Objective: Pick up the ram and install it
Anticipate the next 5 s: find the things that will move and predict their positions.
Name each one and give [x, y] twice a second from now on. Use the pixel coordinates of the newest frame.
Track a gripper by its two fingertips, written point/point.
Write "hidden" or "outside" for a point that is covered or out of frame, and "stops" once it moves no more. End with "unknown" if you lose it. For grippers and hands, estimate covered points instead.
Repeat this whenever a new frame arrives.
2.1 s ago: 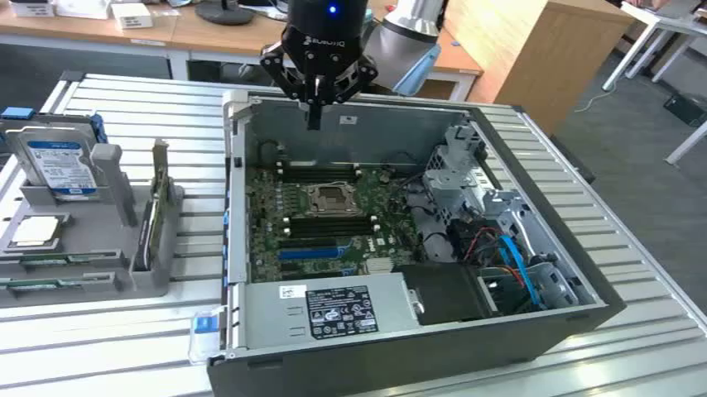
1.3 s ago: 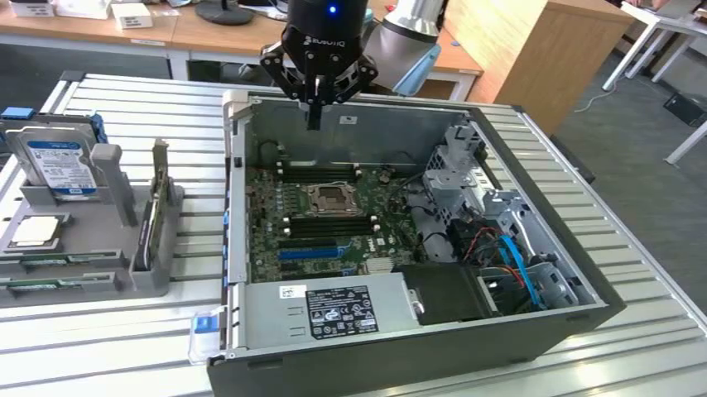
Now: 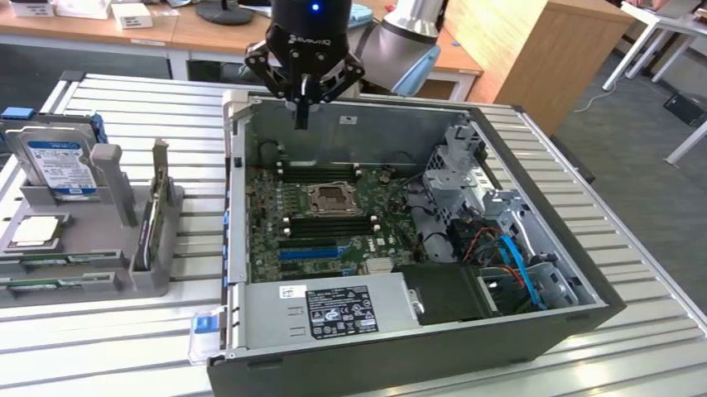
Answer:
black Robotiq gripper: [298, 128]/[304, 128] [286, 128]/[292, 128] [274, 127]/[280, 127] [263, 127]/[269, 127] [257, 127]/[263, 127] [251, 127]/[256, 127] [245, 127]/[252, 127] [239, 127]/[246, 127] [233, 127]/[240, 127] [228, 127]/[234, 127] [222, 127]/[229, 127]

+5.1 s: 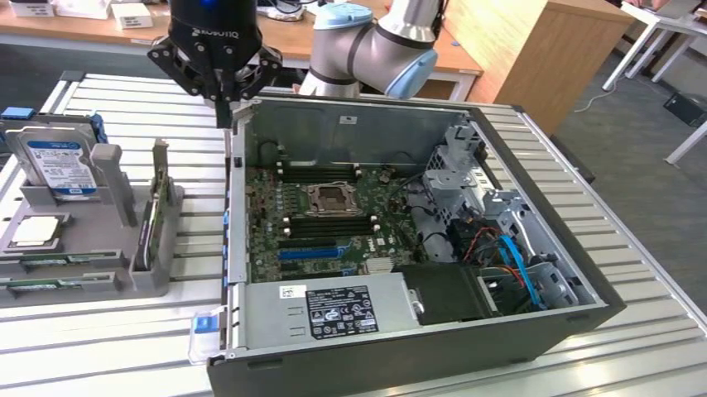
black Robotiq gripper: [221, 127]/[228, 127] [216, 127]/[223, 127] [212, 127]/[219, 127] [209, 127]/[215, 127] [206, 127]/[212, 127] [203, 128]/[210, 128] [200, 128]/[207, 128] [197, 128]/[203, 128] [194, 128]/[201, 128] stops

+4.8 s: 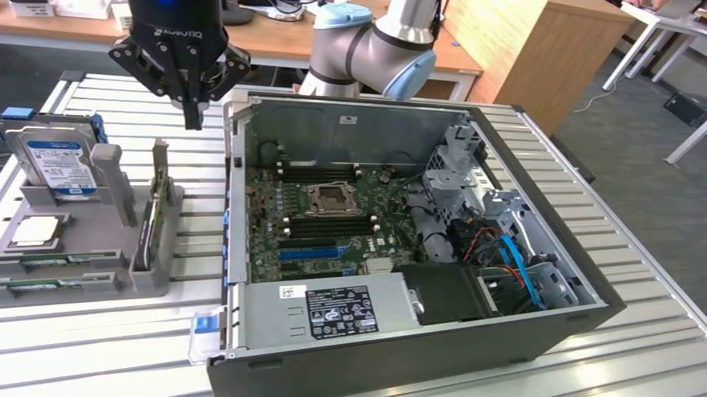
black Robotiq gripper: [190, 128]/[197, 128] [187, 128]/[194, 128] [184, 129]/[191, 129] [180, 129]/[187, 129] [174, 129]/[182, 129] [168, 129]/[176, 129] [162, 129]/[170, 129] [157, 129]/[165, 129] [151, 129]/[158, 129] [145, 129]/[152, 129] [140, 129]/[148, 129]

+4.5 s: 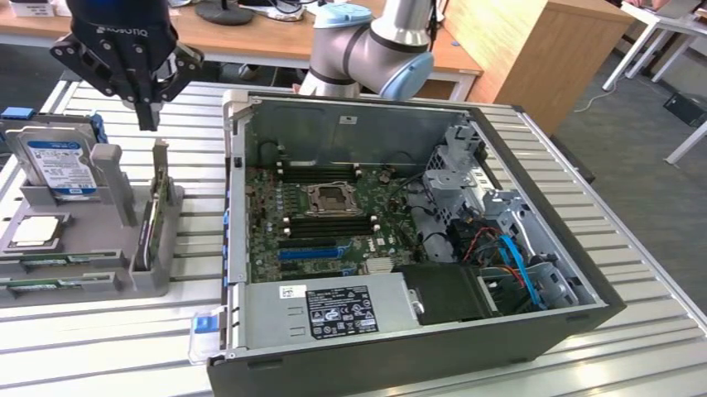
black Robotiq gripper: [145, 129]/[152, 129] [140, 129]/[148, 129] [135, 129]/[143, 129] [130, 129]/[138, 129] [125, 129]/[133, 129] [120, 130]/[129, 130] [116, 130]/[124, 130] [110, 130]/[119, 130] [104, 130]/[113, 130] [99, 130]/[107, 130] [92, 130]/[101, 130]

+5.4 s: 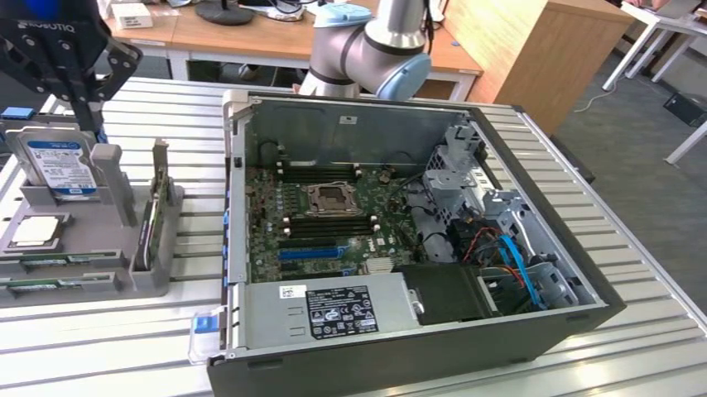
black Robotiq gripper: [86, 130]/[95, 130] [78, 130]/[87, 130] [71, 130]/[80, 130] [65, 130]/[74, 130] [58, 130]/[67, 130] [51, 130]/[60, 130] [44, 130]/[53, 130] [39, 130]/[48, 130] [34, 130]/[43, 130] [29, 130]/[38, 130] [28, 130]/[36, 130]

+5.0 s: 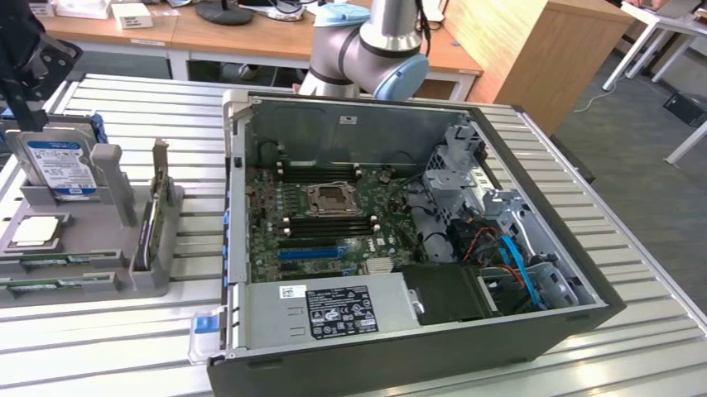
black Robotiq gripper: [28, 130]/[36, 130] [25, 133]/[34, 133] [23, 135]/[32, 135] [23, 135]/[32, 135] [23, 135]/[32, 135] [22, 136]/[31, 136] [22, 137]/[30, 137] [21, 138]/[30, 138] [20, 141]/[28, 141] stops

